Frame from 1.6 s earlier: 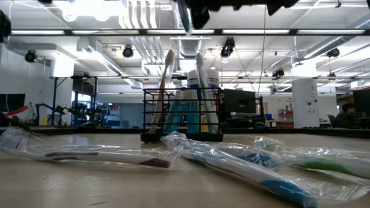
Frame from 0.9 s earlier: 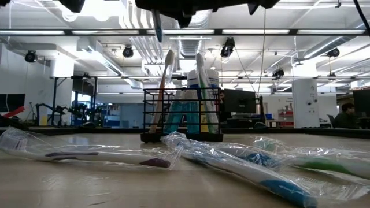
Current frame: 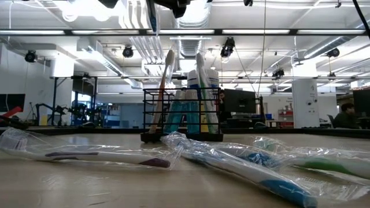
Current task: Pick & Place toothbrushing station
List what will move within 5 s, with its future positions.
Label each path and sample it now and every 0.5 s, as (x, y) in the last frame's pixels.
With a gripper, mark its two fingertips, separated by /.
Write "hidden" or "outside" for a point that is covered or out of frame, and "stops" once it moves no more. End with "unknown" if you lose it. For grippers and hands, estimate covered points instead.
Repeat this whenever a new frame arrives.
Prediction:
blue and white wrapped toothbrush: (152, 13) (151, 11) (145, 9) (116, 7) (96, 18) (98, 26) (104, 30) (128, 31) (154, 42) (161, 66) (160, 84)
robot's left gripper: outside outside outside outside outside (101, 15)/(100, 14) (102, 26)/(101, 26) (124, 14)/(123, 14) (155, 21)/(155, 20) (164, 53)/(164, 53) (165, 70)/(165, 70)

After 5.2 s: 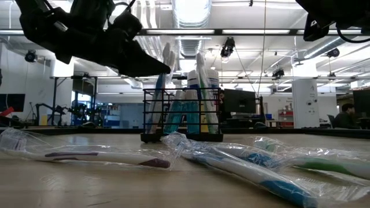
robot's left gripper: (165, 67)/(165, 66) (160, 59)/(158, 54) (116, 4)/(114, 1) (92, 23)/(92, 23) (87, 35)/(87, 34) (87, 36)/(87, 35) (89, 40)/(89, 40) (89, 41)/(89, 41) (87, 44)/(86, 44) (82, 47)/(82, 46) (82, 45)/(82, 45)
robot's right gripper: outside outside outside outside outside (293, 4)/(293, 4) (289, 7)/(289, 7) (280, 7)/(280, 7) (260, 5)/(260, 5) (255, 25)/(255, 25) (259, 1)/(259, 1)

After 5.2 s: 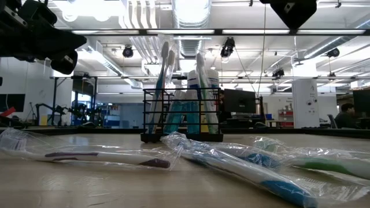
green and white wrapped toothbrush: (321, 162) (321, 162) (321, 162) (317, 144) (308, 99) (300, 54) (295, 23) (295, 21) (298, 31) (267, 21) (228, 22)
robot's left gripper: (83, 45)/(82, 45) (80, 45)/(80, 45) (80, 45)/(80, 44) (79, 44)/(79, 44) (79, 45)/(78, 45) (79, 46)/(78, 46) (78, 48)/(78, 47) stops
robot's right gripper: outside (293, 49)/(293, 51) (311, 120)/(311, 122) (308, 155)/(310, 153) (311, 180)/(311, 173) (282, 109)/(282, 109) outside outside (296, 15)/(296, 15) outside outside

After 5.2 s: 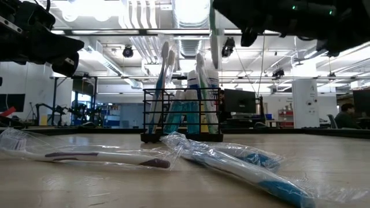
green and white wrapped toothbrush: (214, 27) (205, 59) (203, 82) (202, 89) stops
robot's left gripper: (79, 50)/(79, 50) (79, 50)/(79, 50) (79, 51)/(79, 50) (79, 51)/(78, 51) (78, 51)/(78, 51) (78, 51)/(77, 51) (78, 49)/(77, 49) (81, 10)/(80, 9) (101, 27)/(95, 22) (94, 70)/(60, 60) (73, 129)/(21, 129)
robot's right gripper: (214, 3)/(214, 3) (205, 39)/(205, 39) (200, 62)/(200, 62) (198, 77)/(198, 77) (201, 70)/(202, 73) (260, 16)/(259, 22) (277, 26)/(277, 26) (280, 21)/(279, 21) (279, 26)/(279, 26) stops

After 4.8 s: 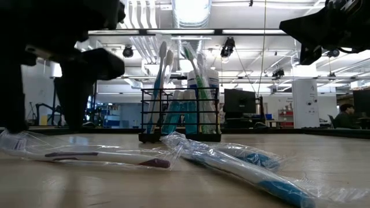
purple and white wrapped toothbrush: (86, 155) (85, 156) (82, 159) (87, 93) (92, 17) (108, 34) (126, 35) (138, 16) hidden hidden hidden
robot's left gripper: (80, 114)/(34, 110) (72, 147)/(26, 153) (54, 152)/(51, 152) (72, 71)/(71, 71) (83, 20)/(83, 20) (98, 31)/(98, 31) (114, 35)/(114, 35) (124, 5)/(124, 5) outside stops
robot's right gripper: (279, 26)/(279, 26) (279, 27)/(279, 28) (279, 27)/(279, 28) (279, 27)/(279, 28) (279, 27)/(279, 28) (279, 27)/(279, 28) (259, 4)/(259, 5) outside outside outside outside

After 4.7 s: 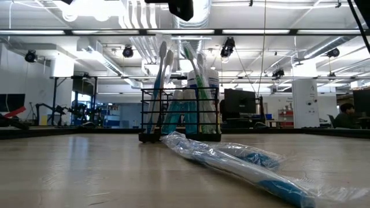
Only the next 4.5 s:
purple and white wrapped toothbrush: hidden hidden (178, 4) hidden hidden (239, 10) (246, 17) (245, 19) (212, 15) (178, 11)
robot's left gripper: outside outside outside outside outside outside (75, 1)/(75, 1) (86, 30)/(86, 30) (83, 19)/(83, 19) outside
robot's right gripper: outside outside outside outside outside outside outside (252, 7)/(252, 7) (247, 7)/(246, 7) outside

